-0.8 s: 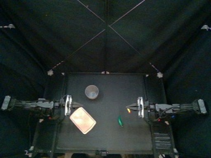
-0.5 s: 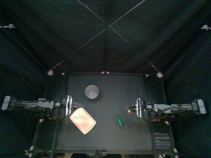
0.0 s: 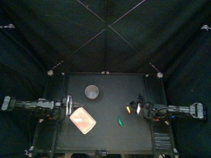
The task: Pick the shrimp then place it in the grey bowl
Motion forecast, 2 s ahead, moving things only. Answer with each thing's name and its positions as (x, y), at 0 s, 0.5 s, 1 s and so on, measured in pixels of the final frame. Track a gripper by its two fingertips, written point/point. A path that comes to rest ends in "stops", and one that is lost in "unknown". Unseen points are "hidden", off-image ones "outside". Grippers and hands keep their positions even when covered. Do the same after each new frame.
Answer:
right gripper: (129, 106)/(130, 105) (130, 109)/(130, 106) (129, 110)/(130, 106) (128, 111)/(129, 107) (127, 111)/(129, 107)

